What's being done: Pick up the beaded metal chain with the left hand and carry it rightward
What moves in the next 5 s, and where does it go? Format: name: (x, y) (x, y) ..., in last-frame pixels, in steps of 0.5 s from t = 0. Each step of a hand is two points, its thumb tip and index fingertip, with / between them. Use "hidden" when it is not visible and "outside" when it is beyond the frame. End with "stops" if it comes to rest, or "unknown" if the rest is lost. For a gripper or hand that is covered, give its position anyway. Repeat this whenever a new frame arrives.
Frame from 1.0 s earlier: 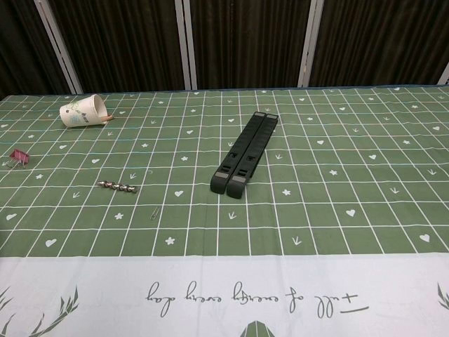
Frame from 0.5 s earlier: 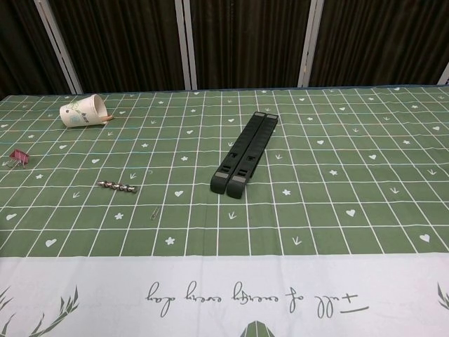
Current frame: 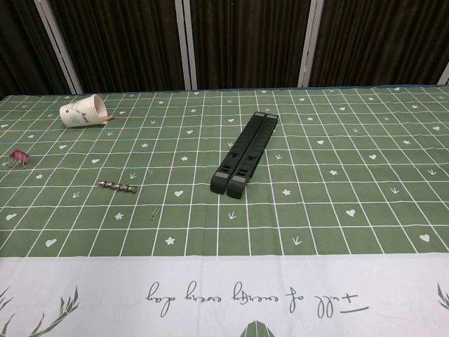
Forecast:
beaded metal chain: (117, 187) (117, 187) (117, 187) (117, 187) (118, 187) (120, 186) (123, 169) (133, 149) (148, 152) (153, 163) (151, 176)
silver five-fingered robot hand: outside (52, 173)/(62, 161) (87, 180)/(92, 169) (91, 183)/(94, 176) (98, 185)/(101, 179) (103, 187)/(106, 181) (106, 167)/(108, 163) (115, 142)/(118, 138) (133, 138)/(137, 135) (143, 145)/(148, 143) (142, 158)/(147, 156)

